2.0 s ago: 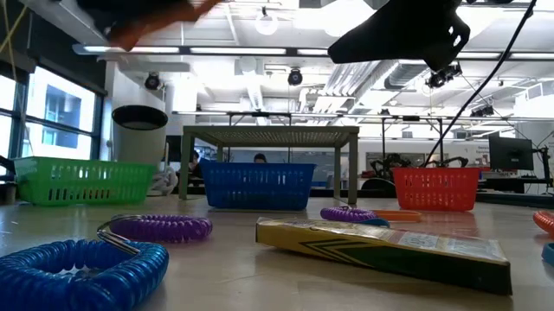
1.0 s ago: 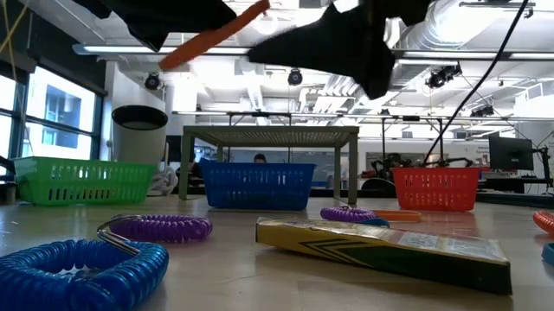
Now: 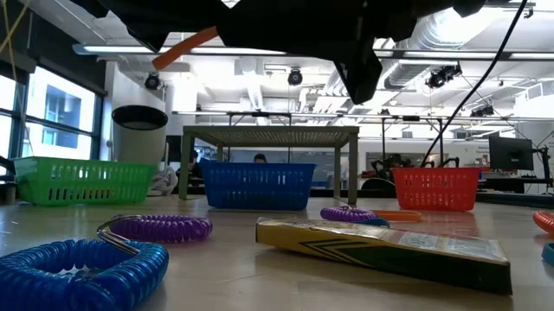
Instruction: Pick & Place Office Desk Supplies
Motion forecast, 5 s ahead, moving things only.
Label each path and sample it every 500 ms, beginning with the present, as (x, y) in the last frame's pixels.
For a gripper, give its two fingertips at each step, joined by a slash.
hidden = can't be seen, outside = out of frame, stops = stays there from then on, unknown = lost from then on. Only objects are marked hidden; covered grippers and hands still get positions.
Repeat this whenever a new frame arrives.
orange silicone wristband: (211, 36) (213, 36) (214, 36) (216, 36) (212, 40) (212, 47) (221, 65) (269, 88) (376, 85) (440, 102) (435, 131)
robot's left gripper: (231, 23)/(231, 23) (231, 23)/(231, 23) (229, 24)/(229, 24) (229, 24)/(229, 24) (227, 24)/(227, 24) (224, 25)/(221, 20) (235, 19)/outside stops
robot's right gripper: (226, 35)/(226, 35) (230, 32)/(230, 32) (231, 29)/(231, 30) (213, 11)/(228, 45) (214, 33)/(217, 40) (218, 37)/(218, 37) (226, 57)/(227, 58) (280, 81)/(280, 81) (395, 77)/(395, 77) (450, 93)/(451, 93) (440, 123)/(440, 123)

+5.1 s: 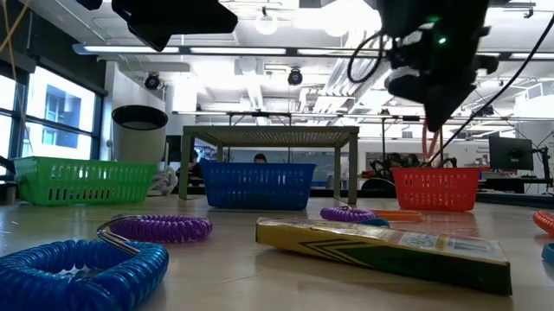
robot's left gripper: (233, 22)/outside (225, 38)/(213, 11) (225, 38)/(213, 11) (223, 38)/(209, 9) (180, 90)/(149, 71) (197, 97)/(176, 81) (197, 97)/(176, 81) (197, 98)/(176, 81) (184, 135)/(157, 129) (182, 145)/(156, 141) (184, 151)/(157, 151)
robot's right gripper: (434, 128)/(434, 128) (432, 137)/(433, 137) (424, 140)/(439, 133) (428, 119)/(444, 111) (413, 14)/(425, 33) outside/(415, 7) (393, 6)/(404, 28) (383, 22)/(394, 44) outside/(376, 21) stops

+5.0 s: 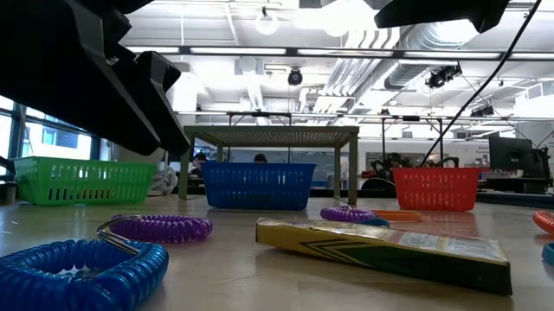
purple coil keychain: (160, 228) (163, 228) (165, 228) (168, 227) (167, 224) (148, 184) (123, 134) (88, 134) (77, 149) (75, 155) hidden
robot's left gripper: (184, 151)/(157, 151) (184, 185)/(162, 192) (178, 226)/(157, 242) (159, 258)/(145, 273) (157, 251)/(156, 253) (171, 130)/(171, 130) (138, 89)/(138, 89) (90, 114)/(90, 114) (84, 139)/(84, 140) (82, 141)/(83, 141) (80, 143)/(81, 143)

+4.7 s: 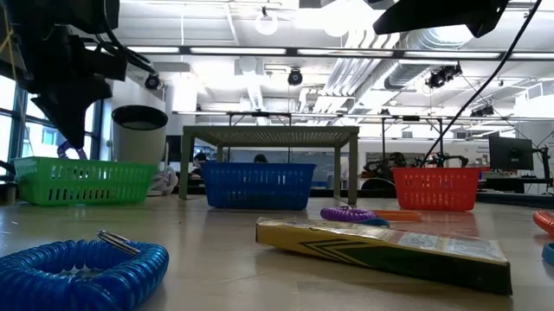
blue coil keychain: (76, 276) (76, 276) (76, 276) (76, 276) (76, 276) (76, 276) (76, 276) (76, 276) (79, 278) (86, 281) (71, 280)
robot's left gripper: (79, 143)/(80, 143) (79, 142)/(82, 145) (85, 116)/(89, 117) (96, 60)/(83, 43) (131, 91)/(118, 75) (170, 117)/(134, 116) (137, 204)/(78, 202) (139, 214)/(78, 212) (131, 287)/(56, 293) (73, 309)/outside (61, 296)/(59, 296)
robot's right gripper: (369, 1)/(376, 29) (367, 2)/(374, 31) (366, 5)/(374, 32) (369, 5)/(376, 34) (369, 6)/(375, 34) (369, 8)/(376, 36) (367, 9)/(374, 37) (367, 10)/(375, 37) (369, 13)/(375, 39) (370, 15)/(376, 40) (370, 17)/(377, 42)

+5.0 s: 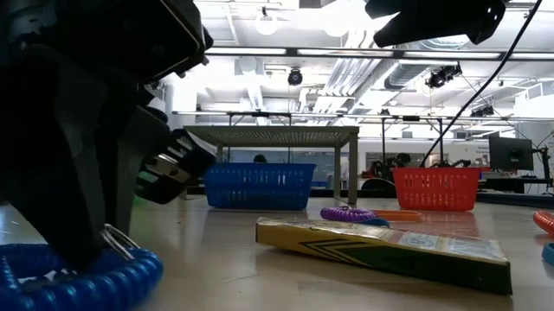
blue coil keychain: (71, 280) (75, 252) (78, 233) (79, 228) (76, 227) (70, 214) (52, 162) (62, 139) (81, 124) (102, 122) hidden
robot's left gripper: (61, 296)/(59, 296) (76, 276)/(75, 276) (46, 291)/(46, 291) (49, 285)/(43, 287) (45, 286)/(33, 291) (30, 279)/(29, 280) (64, 149)/(63, 148) (62, 124)/(61, 124) (82, 108)/(82, 108) (93, 121)/(93, 121) (87, 139)/(90, 141)

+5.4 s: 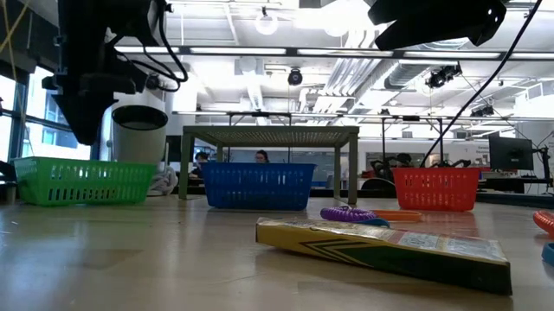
robot's left gripper: (85, 140)/(89, 142) (71, 140)/(74, 141) (73, 134)/(74, 133) (42, 102)/(37, 94) outside outside outside outside (32, 83)/outside outside outside

